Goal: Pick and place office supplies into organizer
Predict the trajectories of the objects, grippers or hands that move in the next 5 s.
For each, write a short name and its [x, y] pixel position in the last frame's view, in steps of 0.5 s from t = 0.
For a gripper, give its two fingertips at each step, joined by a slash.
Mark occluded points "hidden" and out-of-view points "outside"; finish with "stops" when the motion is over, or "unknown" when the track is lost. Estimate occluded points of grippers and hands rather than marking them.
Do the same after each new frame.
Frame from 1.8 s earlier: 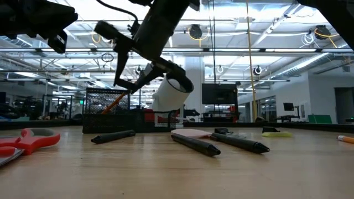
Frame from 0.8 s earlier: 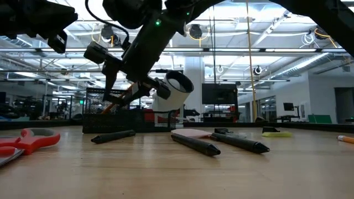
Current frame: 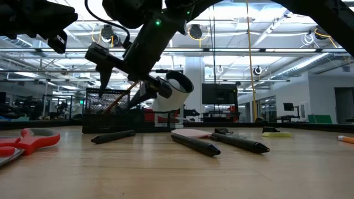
black binder clip: [270, 130] [270, 130] [270, 130] [270, 130] [270, 130] [270, 130] [270, 130] [270, 130] [272, 130] [272, 130] [261, 128]
robot's right gripper: [101, 96]/[127, 108] [149, 111]/[180, 117] [204, 90]/[228, 95] [229, 103]/[250, 111] [256, 109]/[270, 113] [256, 117]/[277, 121] [259, 123]/[280, 128] [260, 131]/[280, 136] [266, 132]/[280, 136] [267, 133]/[278, 136] [256, 130]/[268, 134]

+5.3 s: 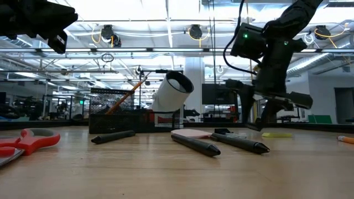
black binder clip: [253, 127] [234, 114] [205, 109] [165, 100] [133, 97] [118, 106] [108, 119] [103, 124] stops
robot's right gripper: [241, 125]/[254, 130] [224, 110]/[237, 117] [195, 110]/[209, 116] [153, 94]/[167, 100] [122, 95]/[136, 102] [112, 97]/[125, 104] [113, 105]/[135, 113] [156, 90]/[181, 97] [190, 88]/[216, 88] [161, 73]/[184, 77] [159, 48]/[179, 55]

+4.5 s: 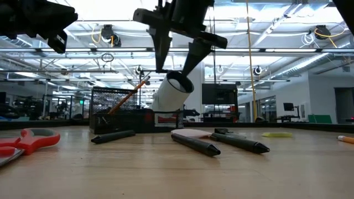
black binder clip with silver handles: [227, 133] [227, 133] [227, 133] [227, 133] [227, 133] [227, 133] [227, 133] [227, 133] [227, 133] [227, 133] [211, 117]
robot's right gripper: [161, 73]/[184, 77] [159, 48]/[179, 55] [177, 49]/[190, 63] [204, 94]/[218, 107] [204, 86]/[217, 101] [209, 96]/[224, 108] [212, 108]/[230, 114] [214, 118]/[231, 120] [214, 122]/[231, 123] [214, 132]/[231, 132] [217, 136]/[229, 135]

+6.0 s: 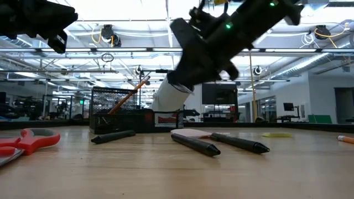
black binder clip with silver handles: [178, 85] [142, 92] [127, 87] [128, 90] [125, 106] [122, 126] stops
robot's right gripper: [169, 81]/[178, 85] [134, 86]/[144, 90] [119, 80]/[129, 83] [120, 84]/[129, 87] [118, 94]/[129, 97] [114, 93]/[129, 96] [139, 83]/[154, 83] [199, 85]/[205, 86] [279, 99]/[268, 98] [307, 102]/[292, 108] [291, 110]/[282, 111]

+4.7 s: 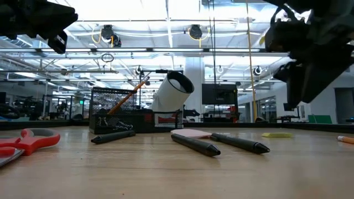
yellow eraser: [277, 135] [277, 135] [277, 135] [275, 135] [273, 135] [271, 134] [231, 103] [195, 85] [161, 71] [142, 71] [133, 80]
robot's right gripper: [301, 101]/[289, 106] [281, 114]/[272, 114] [274, 129]/[265, 129] [275, 137]/[267, 135] [269, 136]/[265, 135] [266, 133]/[263, 133] [228, 101]/[226, 102] [193, 58]/[191, 60] [163, 55]/[163, 56] [128, 70]/[130, 71] [122, 80]/[125, 80]

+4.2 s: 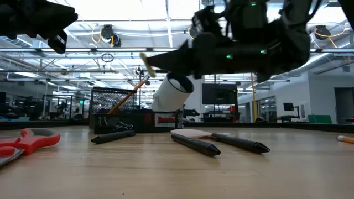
yellow eraser: [147, 65] [138, 74] [129, 84] [126, 86] [116, 108] [114, 111] [114, 111] [114, 111] [114, 111] hidden hidden
robot's right gripper: [145, 61]/[145, 61] [123, 75]/[126, 75] [124, 83]/[127, 83] [123, 83]/[126, 83] [122, 87]/[130, 88] [114, 68]/[122, 68] [113, 86]/[116, 86] [109, 95]/[109, 95] [113, 102]/[113, 102] [99, 116]/[99, 116] [99, 109]/[99, 109]

